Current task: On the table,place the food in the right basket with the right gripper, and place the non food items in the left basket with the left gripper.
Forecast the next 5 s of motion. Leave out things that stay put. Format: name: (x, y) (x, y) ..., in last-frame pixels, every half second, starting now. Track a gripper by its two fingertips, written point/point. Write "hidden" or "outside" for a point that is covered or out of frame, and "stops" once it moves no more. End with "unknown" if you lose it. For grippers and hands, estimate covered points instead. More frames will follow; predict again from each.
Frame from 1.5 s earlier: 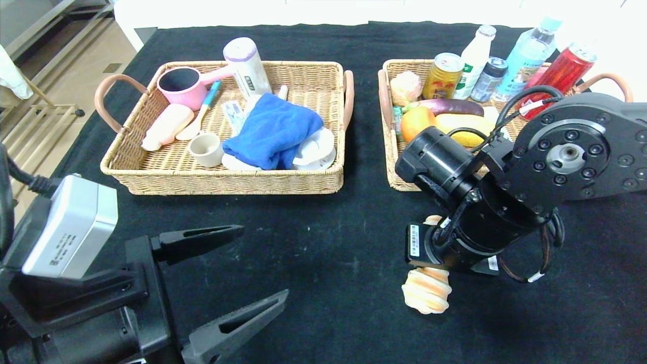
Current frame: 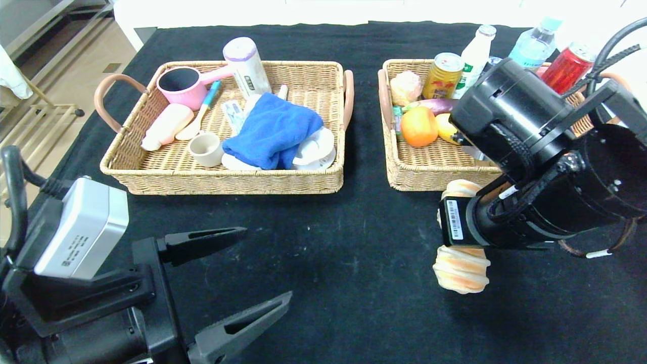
striped bread roll: (462, 237) (490, 193) (519, 128) (522, 106) (521, 91) (515, 97) (515, 109) (519, 119) (524, 130) (528, 140) (529, 141)
robot's left gripper: (250, 236)/(293, 302) (251, 239)/(293, 306) (251, 239)/(293, 308) (257, 246)/(299, 317) (258, 247)/(300, 320) (259, 248)/(301, 320) (260, 248)/(301, 319) (261, 250)/(303, 321) (261, 250)/(303, 321) (258, 243)/(301, 310) (219, 240)/(270, 295)
robot's right gripper: (449, 243)/(462, 244) (474, 201)/(487, 201) (502, 135)/(515, 135) (506, 104)/(518, 105) (504, 97)/(515, 98) (494, 101)/(514, 104) (484, 100)/(525, 107) (479, 101)/(529, 109) (478, 103)/(533, 111) (478, 134)/(541, 139) (532, 192)/(593, 179)

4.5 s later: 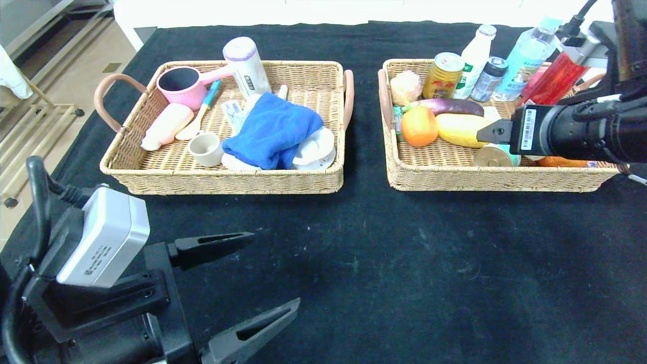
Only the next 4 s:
robot's left gripper: (257, 241)/(301, 308) (216, 244)/(266, 298) (126, 281)/(179, 336) (22, 325)/outside outside outside outside outside outside
robot's right gripper: (479, 137)/(543, 141) (538, 198)/(597, 182) (635, 302)/outside outside outside outside outside outside outside

